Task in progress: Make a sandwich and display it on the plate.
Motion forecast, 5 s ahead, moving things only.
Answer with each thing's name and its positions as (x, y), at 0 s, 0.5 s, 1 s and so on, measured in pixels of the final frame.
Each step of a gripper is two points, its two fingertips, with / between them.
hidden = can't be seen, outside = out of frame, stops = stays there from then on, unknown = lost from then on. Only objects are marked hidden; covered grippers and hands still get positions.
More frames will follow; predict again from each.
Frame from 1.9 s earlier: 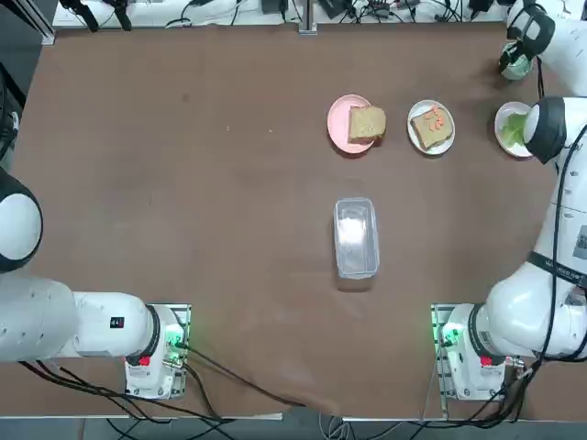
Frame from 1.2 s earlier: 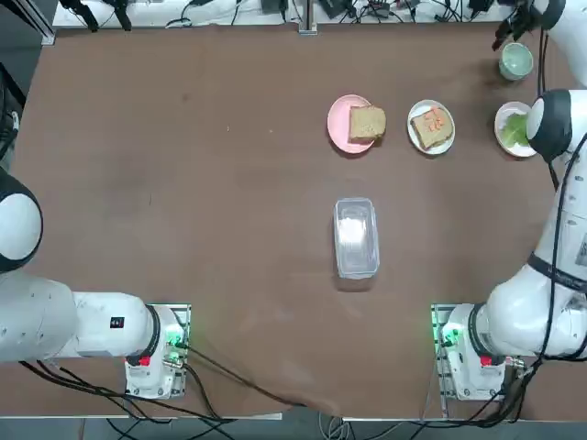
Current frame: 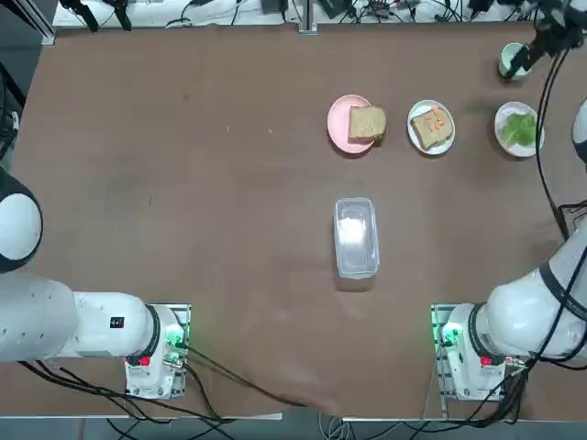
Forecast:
green lettuce leaf: (519, 129) (519, 129) (519, 129) (519, 129) (519, 129) (519, 129) (519, 129) (523, 116) (531, 92) (512, 75) (478, 77)
right gripper: (507, 77)/(526, 70) (520, 105)/(533, 100) (525, 126)/(535, 122) (522, 136)/(531, 135) (522, 138)/(530, 136) (524, 135)/(530, 134) (526, 132)/(530, 133) (531, 117)/(533, 118) (537, 90)/(540, 91) (516, 75)/(519, 76) (482, 80)/(485, 80)

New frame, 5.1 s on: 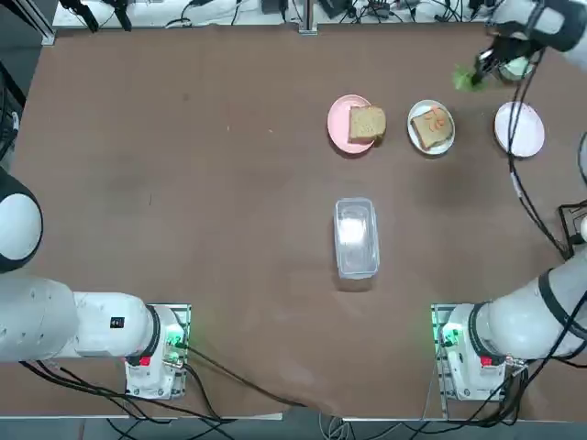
green lettuce leaf: (470, 79) (450, 98) (439, 111) (437, 118) stops
right gripper: (473, 82)/(476, 82) (454, 99)/(457, 99) (444, 111)/(447, 111) (442, 118)/(445, 118) (441, 121)/(449, 118) (439, 118)/(457, 110) (441, 96)/(464, 89) (412, 91)/(433, 92) (382, 99)/(401, 107) (374, 112)/(393, 120) (373, 116)/(393, 125)

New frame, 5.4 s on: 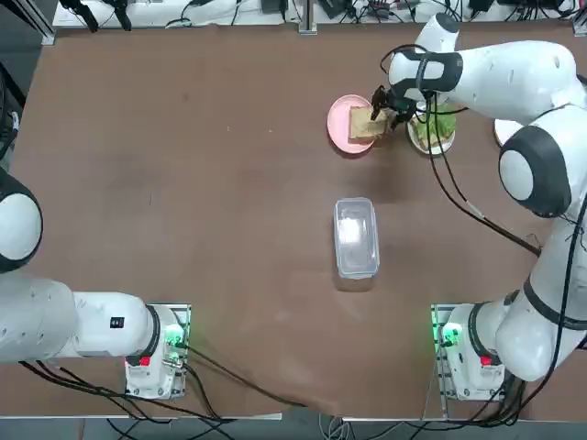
plain bread slice: (367, 124) (367, 124) (367, 124) (367, 121) (368, 117) (382, 99) (408, 91) (427, 98) (433, 107) (439, 116) (440, 119)
right gripper: (372, 119)/(393, 128) (373, 122)/(392, 130) (375, 124)/(388, 130) (377, 121)/(385, 124) (378, 111)/(384, 114) (392, 90)/(398, 93) (420, 81)/(425, 84) (440, 88)/(444, 90) (447, 97)/(451, 98) (453, 106)/(457, 107) (454, 109)/(458, 110)

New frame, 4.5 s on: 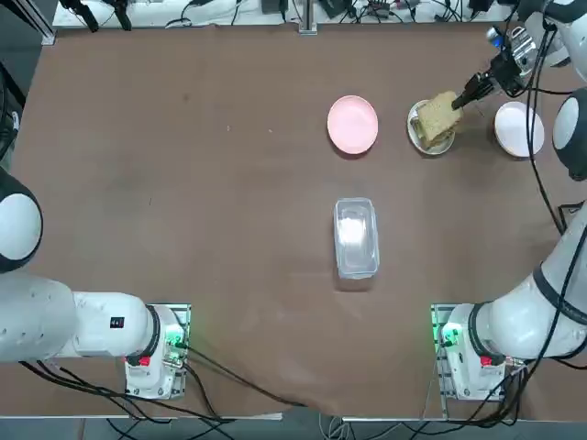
right gripper: (453, 106)/(457, 107) (454, 109)/(458, 110) (453, 112)/(456, 113) (453, 111)/(458, 112) (454, 105)/(461, 107) (455, 99)/(465, 102) (475, 60)/(492, 62) (495, 22)/(518, 23) outside outside (509, 26)/(548, 22)

